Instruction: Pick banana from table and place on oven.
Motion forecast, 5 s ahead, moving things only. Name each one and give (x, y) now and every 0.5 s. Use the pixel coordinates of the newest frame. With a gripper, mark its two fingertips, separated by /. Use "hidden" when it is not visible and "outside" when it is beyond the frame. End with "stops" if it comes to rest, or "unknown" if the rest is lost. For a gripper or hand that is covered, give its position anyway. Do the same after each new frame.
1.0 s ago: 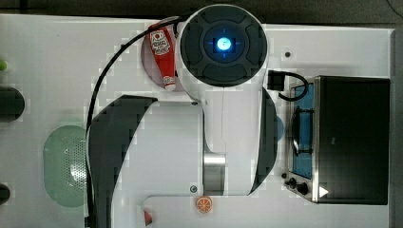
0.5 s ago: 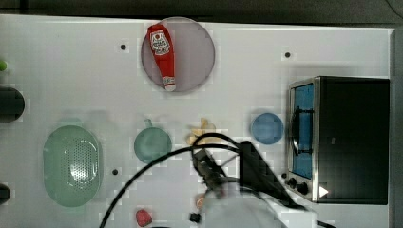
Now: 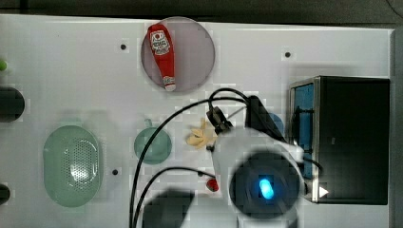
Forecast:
peeled yellow toy banana: (203, 134) (203, 134) (204, 133) (205, 133) (207, 132) (209, 127) (259, 123) (315, 119) (354, 117) hidden hidden
gripper: (240, 156)/(219, 123) (221, 164)/(204, 139) (213, 145)/(196, 123) (210, 149)/(195, 129) (203, 143)/(196, 134) (204, 134)/(197, 126) (215, 121)/(206, 110) (299, 122)/(291, 105) (373, 147)/(364, 134) (373, 163)/(353, 143) (366, 138)/(336, 115)

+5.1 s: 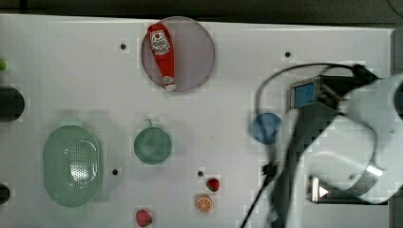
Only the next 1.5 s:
gripper: (350, 131)/(321, 108) (268, 137)/(240, 103) (228, 154)/(202, 115) (233, 170)/(209, 130)

